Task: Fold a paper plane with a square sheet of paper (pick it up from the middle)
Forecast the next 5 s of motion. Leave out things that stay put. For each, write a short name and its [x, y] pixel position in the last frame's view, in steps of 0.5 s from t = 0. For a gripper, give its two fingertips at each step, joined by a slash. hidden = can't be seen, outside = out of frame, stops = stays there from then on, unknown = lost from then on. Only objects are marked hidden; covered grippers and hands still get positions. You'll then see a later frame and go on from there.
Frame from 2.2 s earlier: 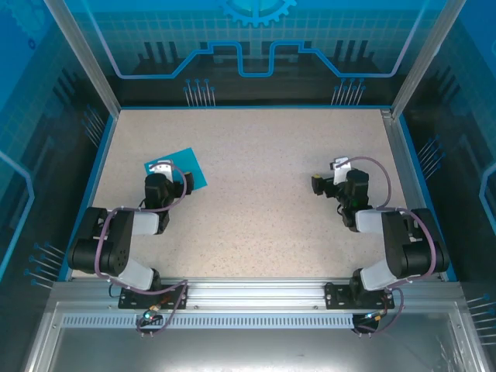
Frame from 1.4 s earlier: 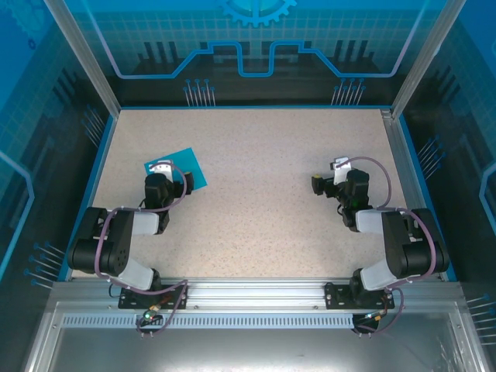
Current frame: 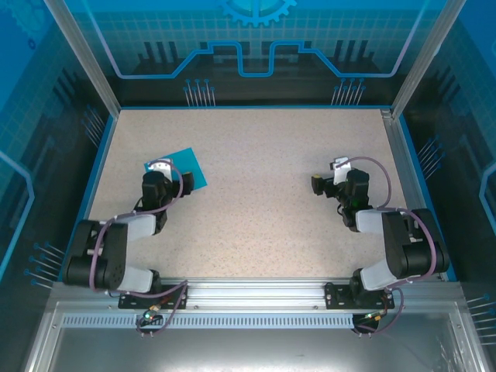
blue square paper sheet: [174, 175] [174, 175] [187, 178] [207, 183] [227, 187] [231, 188] [239, 190] [249, 192] [270, 196] [274, 197] [274, 199]
robot's left gripper: [161, 175]/[186, 174] [168, 155]/[189, 144] [186, 172]/[206, 159] [197, 179]/[217, 167] [252, 201]/[273, 191] [192, 190]/[212, 176] [178, 194]/[199, 181] [190, 196]/[210, 184] [195, 194]/[214, 183] stops
robot's right gripper: [317, 176]/[342, 170] [322, 159]/[347, 162] [307, 181]/[328, 187] [301, 187]/[322, 195] [297, 190]/[318, 197] [256, 181]/[278, 184] [226, 184]/[249, 185] [244, 196]/[268, 197] [268, 202]/[293, 203] [254, 202]/[278, 200] [256, 218]/[276, 209]

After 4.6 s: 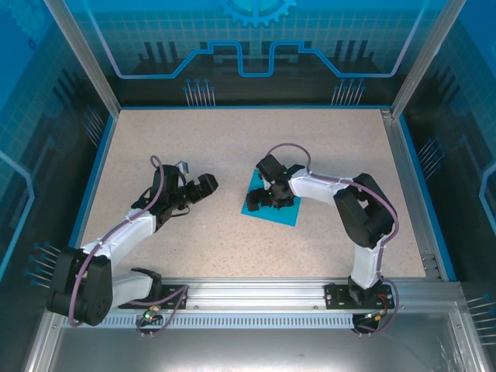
blue square paper sheet: [274, 197] [274, 200] [274, 203] stops
robot's left gripper: [196, 194]/[215, 182] [195, 193]/[214, 183] [194, 194]/[214, 183] [194, 194]/[213, 184] [200, 196]/[219, 186] [214, 200]/[234, 192] stops
robot's right gripper: [253, 207]/[277, 204] [258, 221]/[278, 211] [245, 207]/[264, 202] [244, 219]/[261, 212] [251, 208]/[275, 201] [259, 205]/[285, 201] [259, 210]/[285, 207] [259, 208]/[284, 204] stops

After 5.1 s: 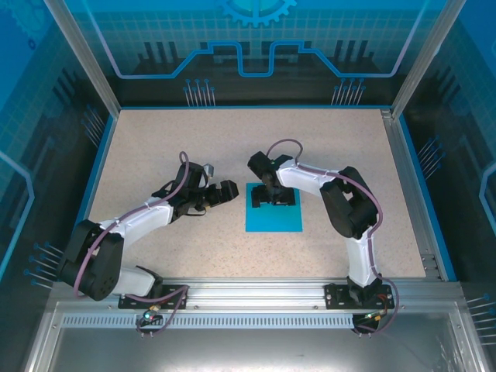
blue square paper sheet: [274, 207] [274, 207] [273, 207] [272, 208] [272, 206] [265, 202] [256, 197] [259, 202] [262, 204] stops
robot's left gripper: [216, 200]/[236, 192] [216, 200]/[236, 192] [216, 199]/[236, 192] [216, 199]/[236, 192] [216, 200]/[236, 192] [215, 200]/[235, 192] [215, 195]/[233, 186] [228, 200]/[245, 192] [234, 199]/[249, 192] [241, 203]/[253, 197] [246, 203]/[255, 197]
robot's right gripper: [261, 206]/[285, 205] [262, 206]/[284, 205] [261, 206]/[285, 204] [261, 206]/[285, 205] [264, 205]/[281, 204] [265, 200]/[272, 200] [252, 187]/[258, 190] [261, 198]/[271, 202] [265, 200]/[278, 205] stops

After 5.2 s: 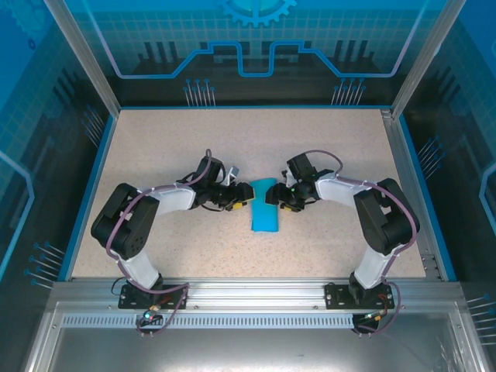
robot's left gripper: [246, 203]/[255, 198] [251, 205]/[260, 200] [256, 203]/[261, 200] [258, 201]/[260, 200] [255, 202]/[261, 198] [253, 205]/[261, 199] stops

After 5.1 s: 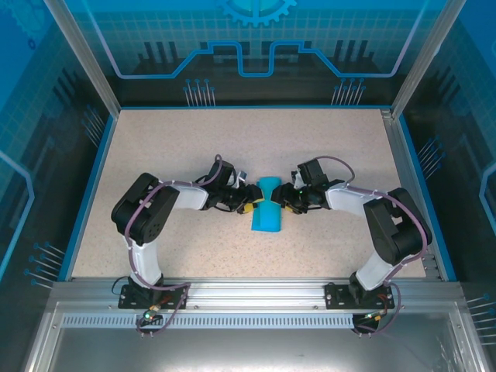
robot's left gripper: [256, 206]/[264, 199] [257, 206]/[265, 199] [262, 203]/[266, 199] [265, 201]/[265, 201] [264, 202]/[264, 201] [264, 201]/[264, 201] [262, 200]/[263, 200] [256, 201]/[263, 197] [239, 194]/[249, 190] stops

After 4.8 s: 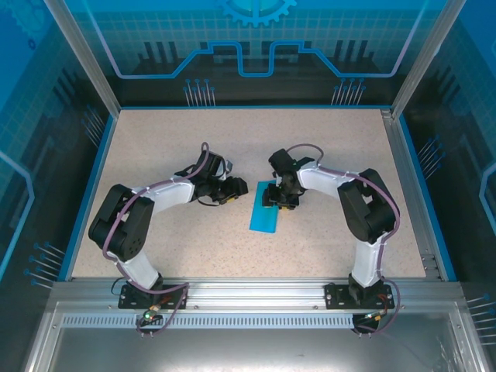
robot's left gripper: [237, 197]/[247, 192] [242, 197]/[248, 194] [250, 201]/[253, 200] [251, 201]/[252, 200] [259, 202]/[259, 202] [256, 205]/[257, 205] stops
robot's right gripper: [267, 206]/[280, 208] [268, 206]/[280, 208] [268, 206]/[280, 208] [267, 206]/[280, 208] [267, 206]/[280, 209] [267, 206]/[280, 209] [267, 206]/[280, 208] [273, 191]/[278, 193] [267, 204]/[269, 205] [271, 205]/[275, 206] [271, 204]/[274, 205]

